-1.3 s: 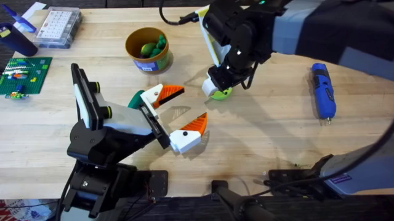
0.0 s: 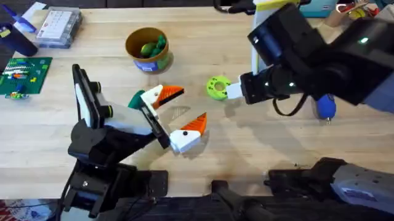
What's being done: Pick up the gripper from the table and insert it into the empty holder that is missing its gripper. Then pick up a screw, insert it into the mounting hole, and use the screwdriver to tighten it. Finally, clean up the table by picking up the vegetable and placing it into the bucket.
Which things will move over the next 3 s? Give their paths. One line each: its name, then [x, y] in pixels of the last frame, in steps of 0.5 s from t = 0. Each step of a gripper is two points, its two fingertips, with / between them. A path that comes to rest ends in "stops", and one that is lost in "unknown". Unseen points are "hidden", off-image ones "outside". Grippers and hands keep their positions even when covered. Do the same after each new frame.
right gripper: [236, 93]/[262, 87] [230, 92]/[250, 87] [224, 92]/[238, 86] [218, 91]/[225, 85] [219, 90]/[223, 87] [220, 89]/[222, 87] [223, 87]/[225, 85]

